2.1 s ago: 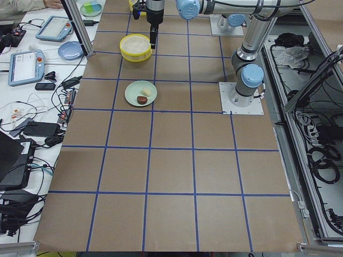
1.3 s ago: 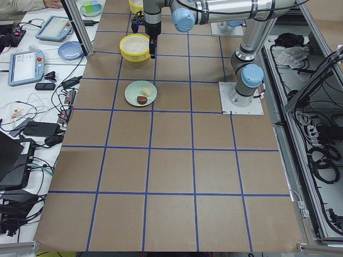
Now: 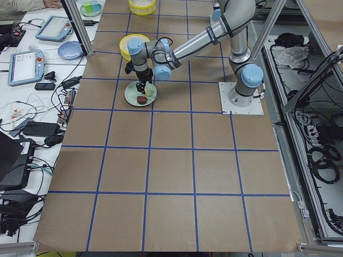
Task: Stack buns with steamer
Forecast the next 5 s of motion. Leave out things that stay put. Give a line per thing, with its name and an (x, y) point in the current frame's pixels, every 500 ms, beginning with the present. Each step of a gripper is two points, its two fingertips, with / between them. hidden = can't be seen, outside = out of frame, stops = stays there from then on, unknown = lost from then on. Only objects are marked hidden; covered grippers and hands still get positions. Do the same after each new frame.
white bun: (146, 92) (141, 88) (136, 83) (132, 79) (132, 62) (133, 49) (133, 50) (133, 51) (133, 51) hidden hidden
yellow steamer tier: (142, 5) (142, 5) (142, 5) (142, 5) (142, 5) (142, 5) (143, 3) (144, 1) (144, 2) (140, 12) (135, 23)
robot's left gripper: (144, 93)/(151, 83) (145, 96)/(151, 88) (144, 94)/(145, 92) (135, 83)/(135, 82) (132, 58)/(132, 57) (136, 47)/(137, 46) (139, 49)/(139, 48) (139, 52)/(139, 43) (135, 53)/(135, 42) (128, 71)/(129, 60) (131, 89)/(134, 79)
robot's right gripper: outside outside outside outside outside outside outside outside outside outside (140, 10)/(141, 10)

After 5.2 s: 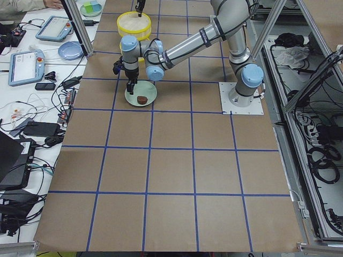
brown bun: (142, 100) (142, 100) (142, 99) (140, 97) (138, 92) (136, 84) (135, 77) (135, 78) (135, 78) (134, 69) (133, 53)
yellow steamer tier: (134, 26) (135, 31) (136, 35) (136, 37) stops
robot's left gripper: (132, 93)/(135, 83) (136, 101)/(141, 90) (139, 103)/(144, 94) (140, 101)/(142, 98) (135, 94)/(136, 93) (134, 86)/(135, 85) (134, 79)/(134, 78) (134, 79)/(134, 78) (133, 80)/(134, 79) (134, 82)/(134, 81) (132, 66)/(133, 65)
robot's right gripper: (140, 16)/(141, 16) (141, 25)/(141, 25) (143, 28)/(143, 28) (143, 29)/(143, 29) (143, 31)/(143, 30) (142, 31)/(143, 31) (141, 31)/(141, 31) (141, 32)/(142, 32) (141, 33)/(142, 32) (138, 31)/(141, 28) (142, 11)/(146, 5)

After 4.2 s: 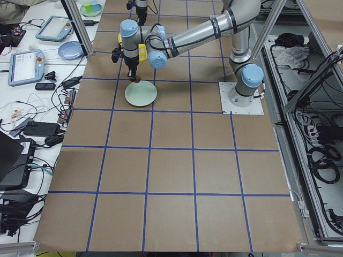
brown bun: (135, 79) (134, 63) (132, 47) (132, 37) (131, 41) (131, 43) stops
robot's left gripper: (134, 81)/(134, 80) (134, 80)/(134, 79) (131, 56)/(131, 55) (131, 37)/(131, 36) (129, 40)/(129, 39) (132, 45)/(129, 37) (133, 43)/(128, 30) (133, 41)/(130, 28) (136, 55)/(135, 42) (145, 58)/(144, 47) (151, 55)/(151, 44)
robot's right gripper: (141, 32)/(142, 32) (137, 26)/(141, 22) (148, 0)/outside outside outside outside outside outside outside stops

